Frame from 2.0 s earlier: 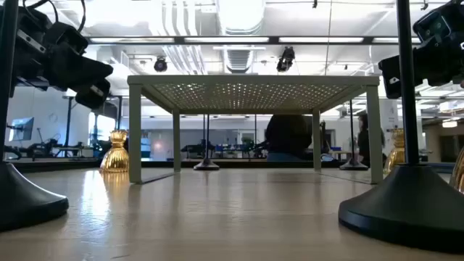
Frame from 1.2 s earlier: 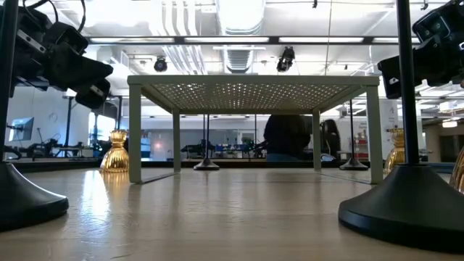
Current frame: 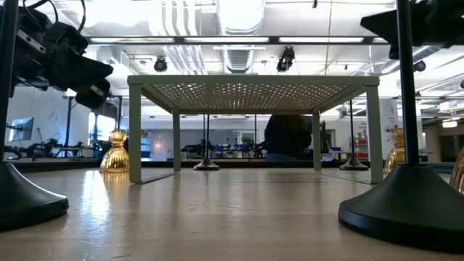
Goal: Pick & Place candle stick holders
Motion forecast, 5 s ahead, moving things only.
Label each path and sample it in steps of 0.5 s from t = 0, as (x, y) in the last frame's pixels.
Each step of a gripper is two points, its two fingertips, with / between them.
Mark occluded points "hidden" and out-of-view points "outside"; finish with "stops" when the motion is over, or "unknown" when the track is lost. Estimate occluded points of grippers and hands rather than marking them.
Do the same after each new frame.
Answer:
robot's right gripper: (359, 25)/(359, 25) (359, 68)/(361, 69) (362, 86)/(372, 87) (350, 92)/(362, 93) (340, 103)/(351, 104) (338, 95)/(349, 95) (346, 116)/(356, 116) (342, 103)/(348, 106) (343, 54)/(342, 61) outside outside

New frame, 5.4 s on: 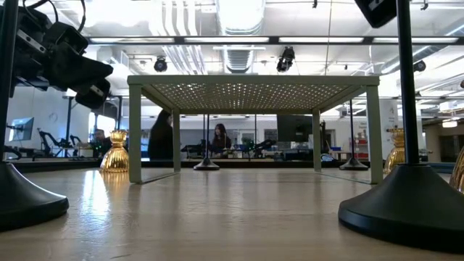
robot's right gripper: outside outside outside outside outside outside (342, 9)/(340, 11) (381, 27)/(381, 28) (368, 29)/(368, 30) (352, 7)/(352, 7) (345, 7)/(345, 8)

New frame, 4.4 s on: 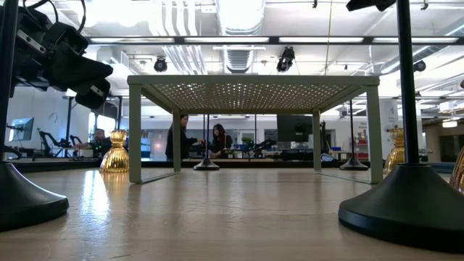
robot's left gripper: (110, 71)/(109, 70) (110, 71)/(109, 70) (115, 72)/(114, 71) (116, 73)/(115, 72) (116, 73)/(115, 72) (116, 73)/(115, 72) (97, 66)/(95, 63) (93, 77)/(73, 55) (98, 76)/(76, 53) (108, 75)/(89, 54) (108, 74)/(89, 54)
robot's right gripper: (349, 9)/(349, 9) (348, 9)/(348, 9) (349, 12)/(349, 12) outside outside outside outside outside outside outside outside

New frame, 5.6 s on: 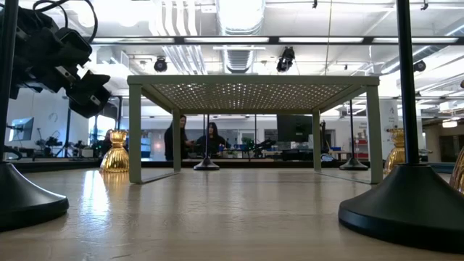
black candlestick holder: hidden hidden hidden hidden (247, 26) (231, 36) (232, 51) stops
robot's left gripper: (107, 77)/(89, 56) (107, 77)/(89, 56) (112, 80)/(96, 60) (112, 81)/(97, 60) (112, 81)/(97, 61) (111, 85)/(96, 65) (111, 86)/(96, 66) (111, 87)/(96, 67) (111, 87)/(96, 67) (111, 87)/(96, 67) (95, 72)/(72, 49)
robot's right gripper: outside outside outside outside (247, 5)/(247, 5) (228, 21)/(228, 21) (229, 36)/(229, 36) (227, 43)/(227, 43) (228, 43)/(228, 47) (242, 40)/(241, 48) (282, 19)/(282, 28)

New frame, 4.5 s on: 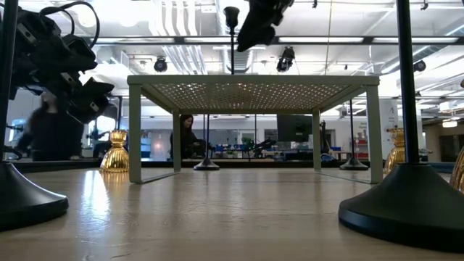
black candlestick holder: (14, 123) (14, 123) (14, 123) (14, 123) (14, 123) (15, 117) (15, 101) (16, 85) (107, 44) (200, 18) (247, 14)
robot's left gripper: (111, 87)/(96, 67) (95, 72)/(72, 49) (97, 28)/(65, 4) (90, 9)/outside outside outside outside outside outside outside outside
robot's right gripper: (242, 40)/(241, 48) (282, 19)/(282, 28) (311, 11)/(310, 20) (316, 8)/(315, 17) (314, 8)/(313, 17) (314, 13)/(314, 21) (315, 17)/(315, 24) (315, 18)/(315, 24) (315, 11)/(313, 18) outside outside

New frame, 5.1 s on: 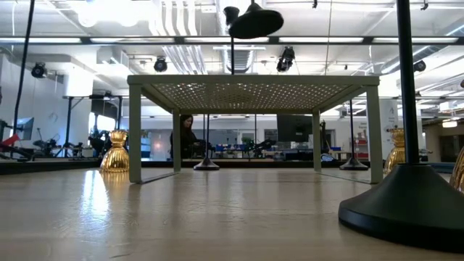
black candlestick holder: (254, 14) (254, 15) (256, 17) (266, 22) (275, 24) (284, 17) (292, 10) (288, 7) (280, 7) (280, 11) (281, 16)

